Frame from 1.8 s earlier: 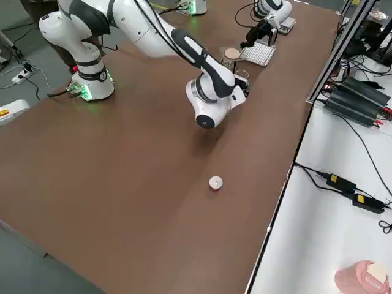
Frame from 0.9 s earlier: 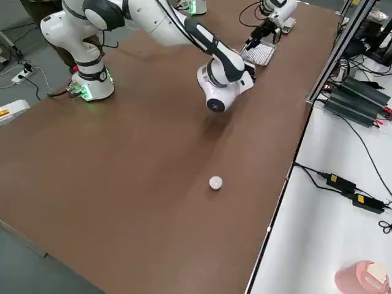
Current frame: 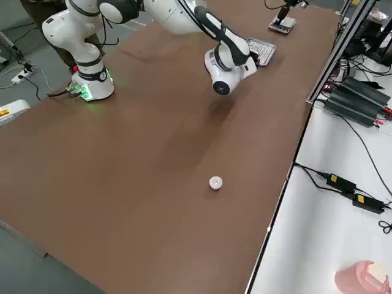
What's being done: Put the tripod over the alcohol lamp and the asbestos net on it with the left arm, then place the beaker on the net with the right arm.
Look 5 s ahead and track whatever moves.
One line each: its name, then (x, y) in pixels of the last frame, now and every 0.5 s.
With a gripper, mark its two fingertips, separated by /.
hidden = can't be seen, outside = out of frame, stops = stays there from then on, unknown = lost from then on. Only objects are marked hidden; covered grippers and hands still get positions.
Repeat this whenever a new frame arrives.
robot's left gripper: (275, 23)/(277, 23) (284, 9)/(286, 8) outside outside outside outside outside outside outside outside outside
robot's right gripper: (255, 56)/(246, 51) (252, 51)/(242, 47) (245, 47)/(236, 44) (240, 45)/(231, 42) (239, 46)/(229, 42) (239, 46)/(229, 42) (238, 46)/(229, 42) (240, 47)/(228, 42) (240, 47)/(226, 42) stops

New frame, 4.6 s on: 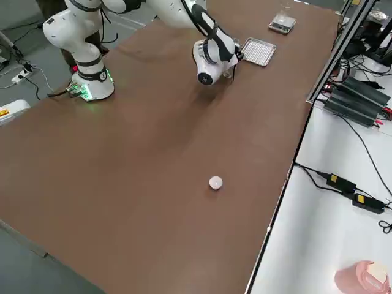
robot's right gripper: (240, 50)/(226, 43) (240, 51)/(225, 43) (240, 52)/(226, 43) (244, 47)/(228, 39) (253, 41)/(237, 32) (267, 46)/(252, 35) (274, 48)/(258, 39) (276, 44)/(259, 34) (273, 58)/(256, 48) (279, 72)/(265, 59) (280, 79)/(273, 61)

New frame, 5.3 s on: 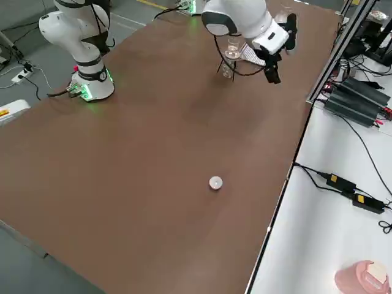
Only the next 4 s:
robot's right gripper: (278, 81)/(279, 60) (269, 87)/(276, 68) (261, 66)/(269, 49) (244, 38)/(257, 24) (219, 40)/(235, 29) (222, 49)/(237, 38) (220, 49)/(235, 38) (219, 48)/(233, 37) (217, 49)/(231, 38)

